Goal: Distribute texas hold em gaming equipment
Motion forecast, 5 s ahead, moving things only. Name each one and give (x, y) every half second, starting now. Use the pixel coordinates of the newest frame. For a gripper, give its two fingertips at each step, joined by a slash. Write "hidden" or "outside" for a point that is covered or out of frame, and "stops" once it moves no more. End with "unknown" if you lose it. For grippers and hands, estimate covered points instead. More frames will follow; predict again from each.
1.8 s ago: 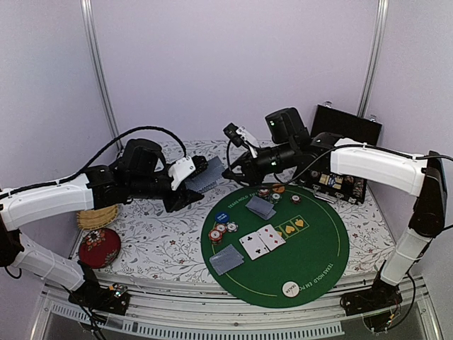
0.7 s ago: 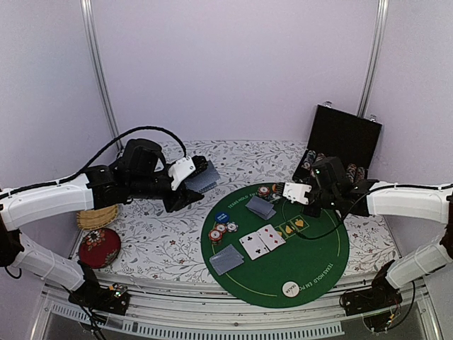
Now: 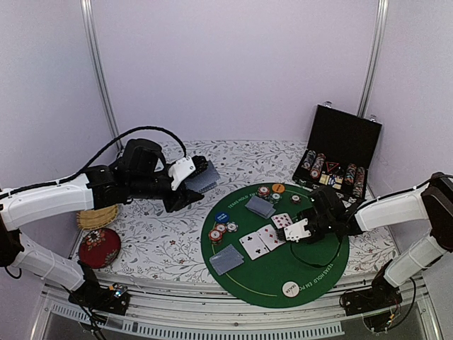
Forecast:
robot's right gripper: (295, 227)/(295, 226) (298, 233)/(298, 233) (301, 239)/(293, 221) (266, 151)/(283, 118) (214, 177)/(222, 162) (205, 177)/(212, 167) (213, 170)/(217, 164) (213, 175)/(216, 170) (205, 180)/(213, 169) (213, 172)/(217, 168) (216, 171)/(217, 171)

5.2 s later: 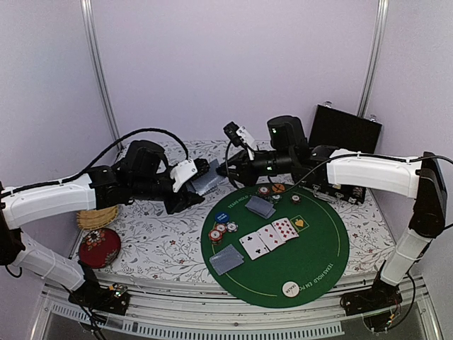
blue-backed playing card: (207, 176) (207, 174) (206, 172) (215, 168) (253, 183) (299, 204) (306, 215) (302, 219) stops
robot's right gripper: (217, 172)/(219, 170) (210, 176)/(216, 167) (214, 174)/(214, 173) (223, 169)/(223, 169) (266, 142)/(266, 142) (314, 206)/(314, 207) (310, 221)/(310, 222) (304, 221)/(304, 222) (303, 218)/(303, 234) (290, 174)/(302, 193) (220, 178)/(227, 164)

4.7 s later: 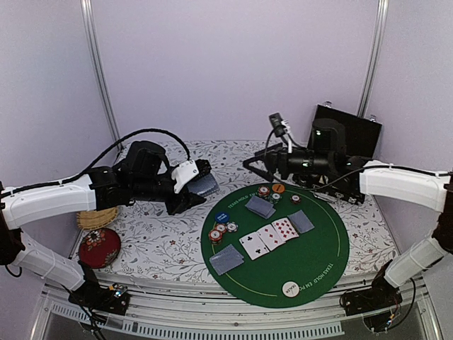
blue-backed playing card: (202, 182) (202, 182) (202, 181) (203, 180) (209, 174) (222, 161) (287, 182) (320, 204) (319, 210) (314, 213) (314, 213)
robot's right gripper: (243, 165)/(254, 157) (203, 186)/(209, 169) (201, 180)/(210, 168) (208, 176)/(213, 170) (215, 174)/(217, 172) (225, 164)/(226, 164) (309, 167)/(310, 168) (328, 212)/(328, 212) (320, 212)/(320, 212) (319, 208)/(321, 222) (334, 185)/(339, 209)

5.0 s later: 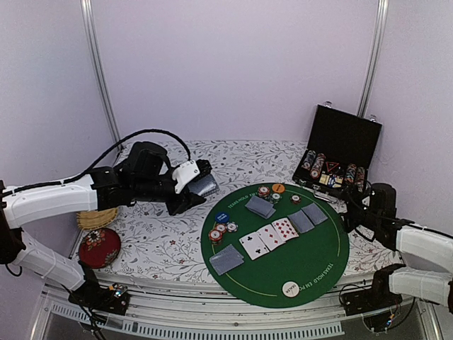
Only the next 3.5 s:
blue-backed card deck: (202, 185) (184, 207) (174, 223) (174, 231) stops
robot's left gripper: (199, 188)/(205, 201) (180, 214)/(189, 221) (169, 233)/(182, 238) (164, 232)/(186, 240) (159, 203)/(182, 213) (104, 170)/(130, 166) (94, 182)/(119, 179) (97, 173)/(122, 172)
robot's right gripper: (333, 189)/(338, 213) (331, 143)/(349, 156) (320, 155)/(339, 162) (320, 154)/(340, 161) (322, 146)/(341, 152) (350, 143)/(373, 150) (351, 186)/(375, 189) (341, 175)/(365, 173)

